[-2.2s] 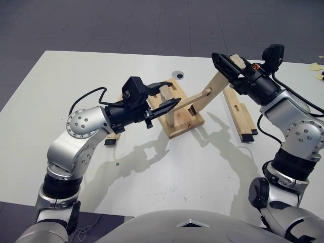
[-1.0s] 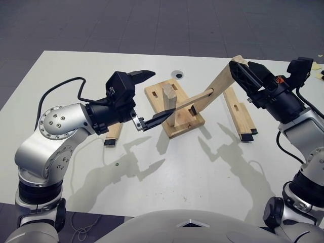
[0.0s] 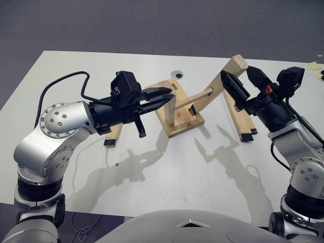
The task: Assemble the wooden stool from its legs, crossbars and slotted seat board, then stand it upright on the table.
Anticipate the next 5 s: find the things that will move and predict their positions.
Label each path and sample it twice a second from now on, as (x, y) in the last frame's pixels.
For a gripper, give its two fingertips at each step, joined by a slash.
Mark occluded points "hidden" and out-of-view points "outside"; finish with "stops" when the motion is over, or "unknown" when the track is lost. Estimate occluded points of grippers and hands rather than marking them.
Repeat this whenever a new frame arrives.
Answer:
left gripper: (174, 95)/(172, 90) (172, 95)/(161, 76) (175, 106)/(164, 82) (175, 104)/(165, 87) (174, 102)/(165, 87) (173, 100)/(164, 85) stops
right gripper: (221, 70)/(248, 66) (220, 72)/(247, 67) (223, 69)/(242, 68) (225, 69)/(238, 68) (224, 67)/(236, 65) (221, 63)/(233, 60) (218, 59)/(234, 54) (215, 64)/(233, 61) (213, 73)/(231, 73) (215, 73)/(228, 73) (217, 71)/(228, 70)

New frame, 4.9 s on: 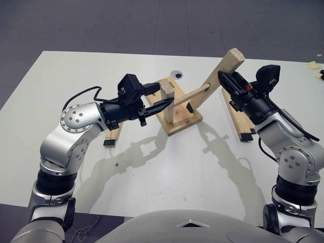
slotted wooden seat board: (171, 104) (170, 103) (169, 102) (168, 102) (167, 102) (167, 102) (166, 103) (163, 105) stops
wooden stool leg: (168, 101) (167, 100) (166, 99) (165, 100) (164, 100) (163, 100) (162, 101) (158, 104) stops
wooden stool leg: (216, 80) (212, 78) (213, 79) (212, 80) (211, 80) (210, 80) (210, 80) (209, 80) (208, 80) stops
thin wooden crossbar: (190, 96) (188, 95) (189, 95) (188, 95) (187, 96) (186, 96) (185, 96) (182, 98) stops
left gripper: (174, 99)/(164, 85) (173, 98)/(163, 84) (172, 97)/(161, 84) (175, 102)/(161, 81) (177, 106)/(161, 79) (180, 106)/(160, 78) (183, 106)/(162, 78) (182, 107)/(160, 81) (182, 108)/(159, 83) stops
right gripper: (218, 71)/(228, 70) (214, 71)/(225, 68) (215, 73)/(227, 68) (211, 74)/(225, 70) (207, 75)/(224, 71) (210, 74)/(224, 74) (208, 67)/(224, 68) (209, 63)/(222, 63) (208, 63)/(220, 62) stops

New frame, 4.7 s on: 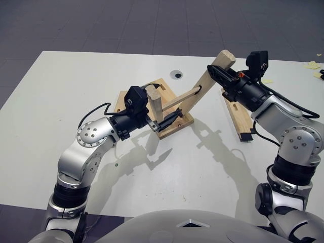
wooden stool leg: (155, 105) (157, 105) (157, 105) (158, 104) (158, 104) (158, 104) (158, 104) (160, 102) (161, 100) (163, 99) (166, 98)
wooden stool leg: (207, 83) (205, 81) (204, 81) (204, 80) (204, 79) (204, 80) (204, 80) (204, 78) (204, 76) (205, 75) (209, 76)
thin wooden crossbar: (181, 99) (181, 98) (181, 97) (181, 97) (181, 96) (181, 96) (181, 97) (181, 95) (182, 93) (183, 91) (187, 92)
left gripper: (182, 110)/(160, 85) (182, 110)/(160, 86) (179, 109)/(159, 86) (174, 106)/(156, 85) (169, 103)/(154, 84) (166, 101)/(153, 87) (166, 100)/(153, 87) (168, 97)/(154, 84) (170, 95)/(156, 82) (172, 93)/(158, 80) (176, 93)/(163, 80)
right gripper: (207, 65)/(220, 65) (206, 64)/(219, 64) (205, 63)/(218, 63) (204, 63)/(217, 63) (204, 63)/(216, 62) (203, 64)/(215, 63) (202, 66)/(215, 64) (201, 64)/(214, 62) (200, 62)/(213, 60) (197, 43)/(215, 43) outside

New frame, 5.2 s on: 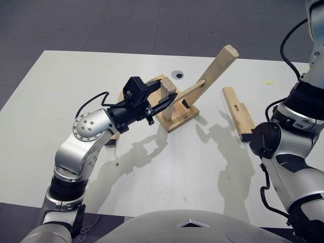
wooden stool leg: (168, 98) (168, 99) (169, 99) (169, 99) (169, 99) (169, 99) (168, 99) (167, 100) (167, 100) (167, 99) (159, 100)
wooden stool leg: (211, 76) (209, 75) (210, 75) (211, 75) (212, 75) (212, 76) (211, 77) (209, 78) (208, 78) (209, 77) (208, 83)
thin wooden crossbar: (188, 92) (187, 93) (189, 92) (189, 92) (190, 92) (190, 92) (189, 93) (188, 93) (187, 94) (188, 93) (183, 97)
left gripper: (178, 93)/(165, 80) (177, 94)/(164, 81) (178, 94)/(165, 81) (179, 94)/(166, 82) (179, 94)/(166, 82) (179, 94)/(166, 82) (178, 94)/(164, 82) (176, 95)/(163, 82) (175, 95)/(161, 83) (178, 99)/(163, 84) (173, 47)/(140, 17)
right gripper: outside (187, 59)/(207, 61) (191, 46)/(210, 51) (206, 50)/(224, 52) (220, 41)/(233, 42) (220, 49)/(230, 49) (217, 51)/(229, 50) (215, 54)/(227, 51) (213, 56)/(225, 52) (201, 61)/(216, 56) (190, 76)/(208, 69)

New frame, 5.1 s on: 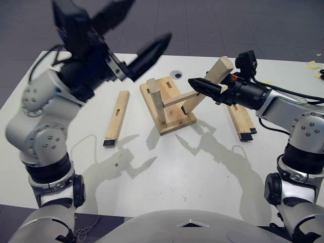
wooden stool leg: (208, 85) (208, 86) (208, 86) (209, 85) (209, 85) (208, 85) (206, 83) (205, 81) stops
left gripper: (171, 33)/(135, 0) (186, 67)/(155, 39) (181, 46)/(147, 21) (198, 53)/(168, 27) (197, 57)/(166, 29) (195, 57)/(165, 30) (196, 59)/(165, 31) (197, 60)/(166, 32) stops
right gripper: (188, 80)/(206, 72) (224, 0)/(247, 0) (229, 1)/(248, 3) (219, 8)/(241, 16) (202, 14)/(222, 27) (196, 30)/(215, 41) (195, 37)/(213, 47) (195, 39)/(213, 48) (198, 22)/(216, 27) (200, 4)/(219, 7) (210, 11)/(230, 13)

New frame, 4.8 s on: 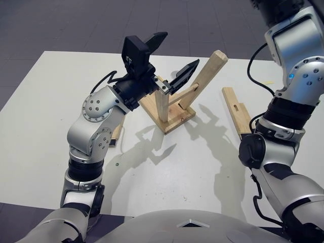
slotted wooden seat board: (164, 103) (164, 103) (164, 103) (161, 105) (158, 107) (158, 108) (158, 108) (157, 107) (155, 106) (151, 112) (146, 119)
wooden stool leg: (163, 99) (163, 100) (163, 100) (148, 101) (134, 102) (132, 102) (131, 102) (130, 101) (129, 101) (121, 95) (110, 88)
wooden stool leg: (204, 79) (204, 80) (204, 79) (197, 87) (190, 95) (189, 96) (188, 97) (186, 96) (185, 94) (158, 102) (121, 112)
thin wooden crossbar: (182, 95) (183, 95) (183, 95) (172, 99) (161, 104) (160, 105) (159, 105) (158, 104) (157, 103) (141, 104) (120, 105)
wooden stool leg: (117, 118) (117, 118) (117, 118) (117, 118) (117, 118) (117, 118) (117, 118) (117, 118) (117, 118) (112, 115) (104, 112)
left gripper: (199, 60)/(168, 33) (198, 62)/(167, 35) (189, 53)/(158, 33) (156, 26)/(123, 17) (122, 0)/(87, 0) (136, 0)/(98, 0) (140, 17)/(102, 16) (130, 58)/(95, 57) (120, 99)/(88, 98) (107, 92)/(75, 91) (85, 69)/(51, 70)
right gripper: (233, 0)/(253, 0) (175, 26)/(194, 33) (238, 0)/(258, 0) (219, 30)/(241, 31) (200, 61)/(223, 61) (229, 23)/(258, 23) (241, 14)/(273, 14) (229, 48)/(260, 51) (218, 83)/(247, 87) (196, 97)/(223, 95) (183, 106)/(206, 98)

